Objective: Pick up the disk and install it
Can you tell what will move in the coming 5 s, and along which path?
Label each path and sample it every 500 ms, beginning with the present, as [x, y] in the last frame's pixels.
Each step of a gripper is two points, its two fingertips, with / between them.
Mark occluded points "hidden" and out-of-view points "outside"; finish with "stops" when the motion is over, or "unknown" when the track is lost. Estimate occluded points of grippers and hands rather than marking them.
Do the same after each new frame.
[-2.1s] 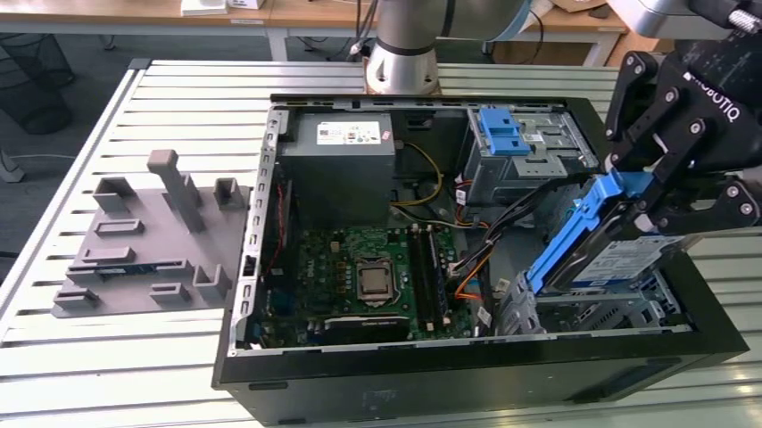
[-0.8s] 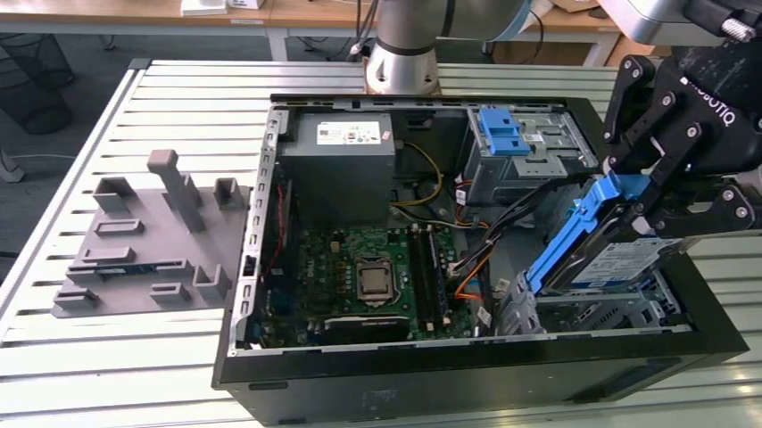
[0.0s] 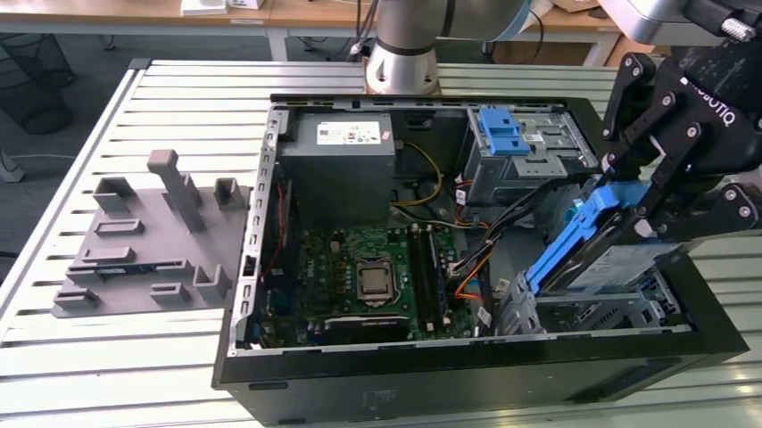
hard disk in blue caddy: [599, 250] [579, 282] [563, 308] stops
gripper: [602, 204]/[618, 235] [599, 203]/[618, 241] [594, 212]/[611, 247] [593, 229]/[600, 244] [591, 242]/[591, 243] [584, 251]/[584, 251] [581, 254]/[581, 255] [580, 256]/[580, 256] [580, 256]/[580, 256] [583, 256]/[583, 256] [597, 255]/[597, 255]

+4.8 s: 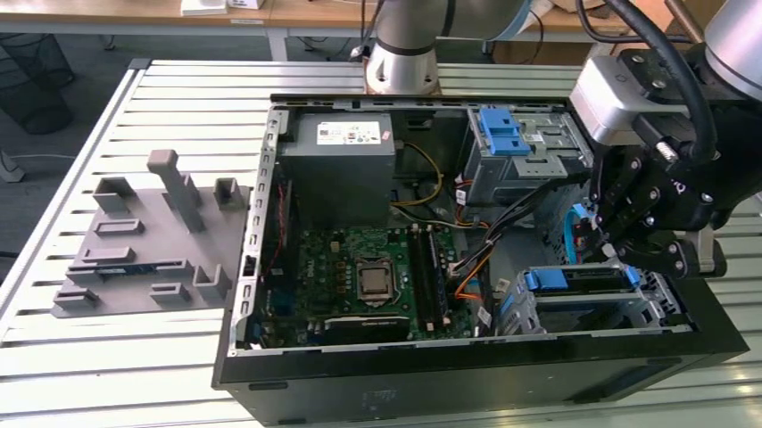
gripper: [592, 255]/[592, 256] [601, 254]/[601, 254] [608, 248]/[609, 249] [611, 248]/[611, 249] [611, 248]/[611, 249] [611, 248]/[611, 248] [607, 244]/[608, 244] [607, 242]/[608, 242] stops

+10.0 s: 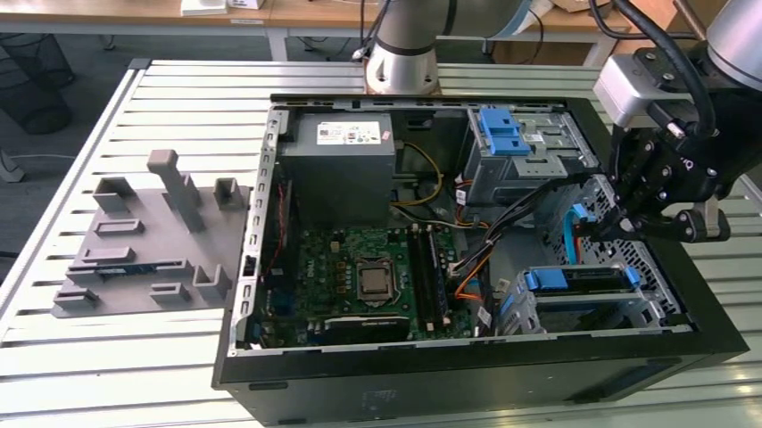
gripper: [611, 232]/[611, 232] [609, 229]/[613, 235] [608, 226]/[614, 238] [608, 226]/[614, 238] [609, 227]/[615, 239] [606, 226]/[613, 238] [602, 220]/[608, 232] [599, 214]/[604, 225] stops

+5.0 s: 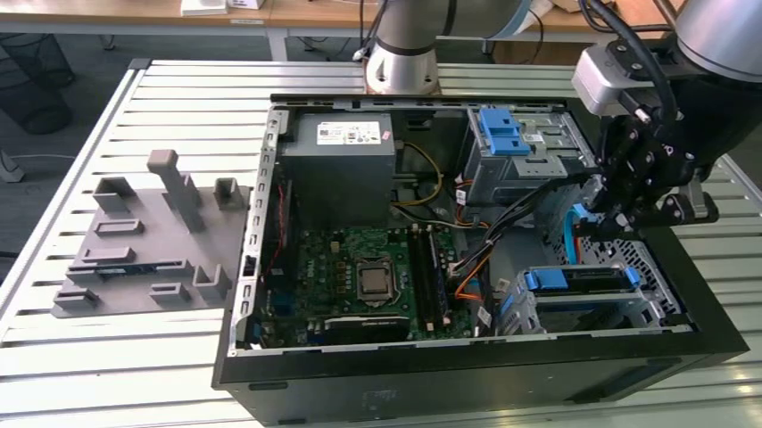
gripper: [600, 212]/[609, 229] [603, 217]/[612, 235] [600, 218]/[610, 236] [600, 221]/[609, 239] [601, 224]/[611, 241] [597, 225]/[607, 243] [597, 226]/[606, 243] [600, 232]/[603, 238] [599, 232]/[602, 237] [599, 232]/[602, 238] [603, 240]/[605, 245]

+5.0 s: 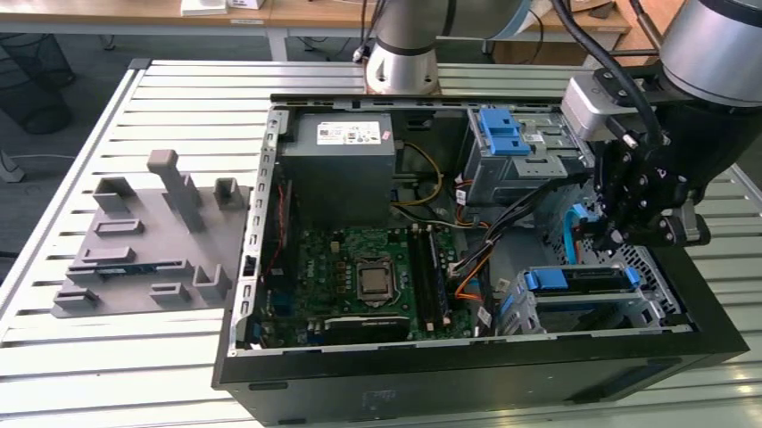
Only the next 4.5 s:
black power cable connector: [585, 231] [589, 235] [591, 239] [592, 243] [592, 247] [592, 252] stops
gripper: [603, 240]/[605, 245] [604, 247]/[607, 252] [606, 247]/[609, 253] [603, 248]/[606, 254] [604, 253]/[608, 259] [604, 257]/[607, 263] stops

